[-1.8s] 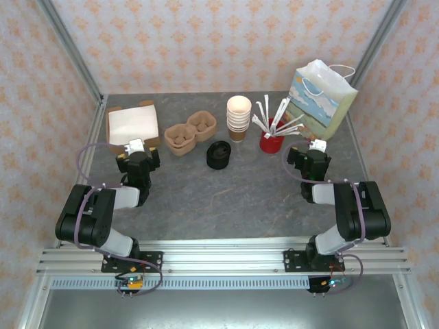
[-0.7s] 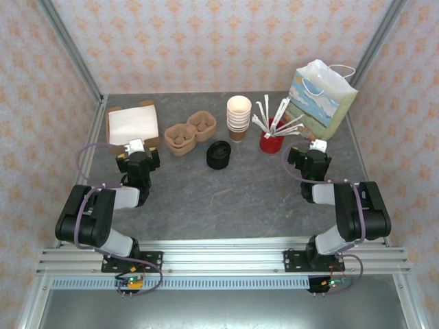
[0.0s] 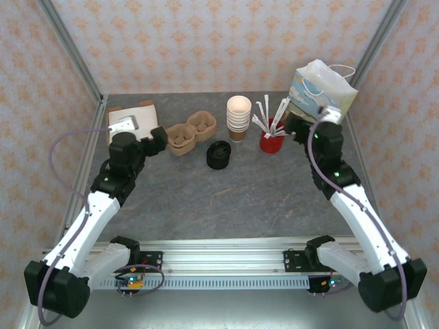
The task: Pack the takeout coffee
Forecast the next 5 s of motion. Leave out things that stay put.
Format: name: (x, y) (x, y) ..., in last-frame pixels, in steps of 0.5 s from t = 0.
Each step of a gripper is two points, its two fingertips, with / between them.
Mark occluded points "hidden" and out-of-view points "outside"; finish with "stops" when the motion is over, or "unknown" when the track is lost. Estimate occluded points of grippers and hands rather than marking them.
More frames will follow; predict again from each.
white paper cup: (239, 110) (239, 110) (239, 110) (239, 109) (238, 107) (238, 101) (233, 116) (221, 175) (214, 185) stops
robot's left gripper: (135, 136)/(159, 128) (176, 133)/(199, 134) (176, 137)/(198, 138) (175, 137)/(198, 139) (175, 137)/(198, 139) (175, 137)/(198, 139) (161, 143)/(186, 143) (152, 150)/(177, 148) (152, 151)/(177, 149) (155, 152)/(180, 151) (158, 152)/(182, 151)
robot's right gripper: (294, 114)/(317, 122) (248, 99)/(262, 100) (250, 97)/(258, 98) (247, 101)/(253, 102) (247, 102)/(249, 102) (248, 95)/(249, 95) (246, 92)/(248, 92) (231, 166)/(232, 165) (222, 176)/(224, 176) (219, 167)/(232, 164) (223, 143)/(236, 142)

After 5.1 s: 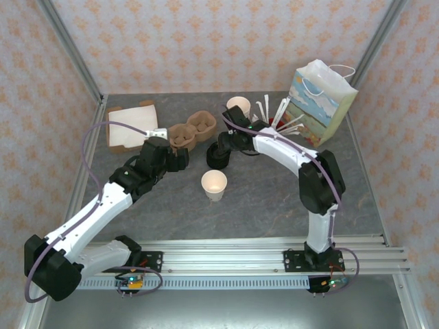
black cup lid: (219, 151) (219, 151) (219, 150) (222, 138) (219, 118) (212, 103) (208, 94) (207, 94) (206, 95) (205, 98) (202, 127)
robot's left gripper: (158, 152)/(183, 151) (159, 152)/(183, 151) (159, 152)/(183, 151) (159, 151)/(184, 150) (178, 128)/(190, 120) (197, 106)/(198, 93) (204, 102)/(203, 88) (204, 100)/(202, 88) (204, 100)/(202, 87) (204, 99)/(202, 88) (186, 120)/(195, 113)
robot's right gripper: (223, 144)/(235, 143) (227, 147)/(232, 146) (228, 147)/(231, 147) (229, 139)/(233, 138) (234, 109)/(236, 111) (215, 99)/(215, 101) (209, 99)/(209, 101) (208, 99)/(207, 101) (207, 99)/(207, 101) (207, 99)/(207, 102) (242, 106)/(246, 114)

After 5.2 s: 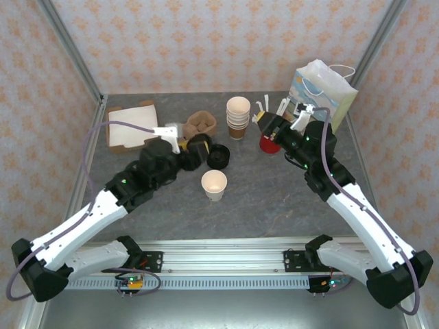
black cup lid: (200, 146) (211, 181) (213, 182) (214, 182) (214, 182) (215, 182) (215, 182) (215, 182) (215, 182) hidden hidden
robot's left gripper: (189, 145)/(204, 144) (202, 173)/(217, 180) (204, 173)/(219, 180) (207, 174)/(221, 181) (207, 175)/(221, 181) (207, 176)/(222, 181) stops
robot's right gripper: (259, 114)/(268, 119) (253, 135)/(275, 139) (252, 139)/(275, 144) (251, 143)/(274, 147) (251, 143)/(273, 148) (250, 144)/(273, 148) (250, 144)/(272, 148) stops

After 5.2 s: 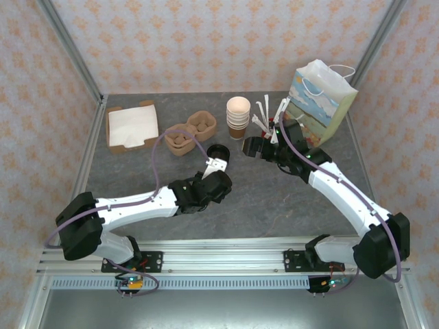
robot's left gripper: (207, 179)/(222, 185) (207, 180)/(221, 185) (205, 180)/(220, 185) (204, 179)/(219, 183) (202, 179)/(219, 183) (199, 179)/(219, 185) (196, 178)/(217, 185) (196, 179)/(216, 186) (198, 181)/(214, 187) stops

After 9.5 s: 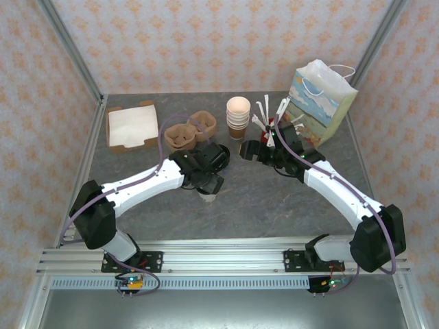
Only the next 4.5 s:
white paper cup: (209, 186) (209, 186) (209, 188) (208, 189) (207, 190) (204, 189) (198, 188) stops
black cup lid: (208, 183) (208, 183) (208, 186) (207, 186) (207, 185) (204, 185) (198, 184) stops
robot's left gripper: (200, 180)/(214, 188) (202, 177)/(216, 184) (200, 179)/(218, 187) (199, 177)/(219, 185) (180, 150)/(202, 154) (155, 143)/(178, 141) (154, 145)/(177, 143) (164, 143)/(184, 140) (178, 125)/(193, 128) (184, 125)/(195, 131)
robot's right gripper: (244, 150)/(264, 155) (243, 150)/(264, 155) (243, 151)/(264, 155) (242, 152)/(264, 156) (222, 173)/(241, 173) (203, 190)/(220, 192) (193, 188)/(212, 189) (220, 150)/(243, 148) (230, 147)/(253, 144) (231, 149)/(254, 146)

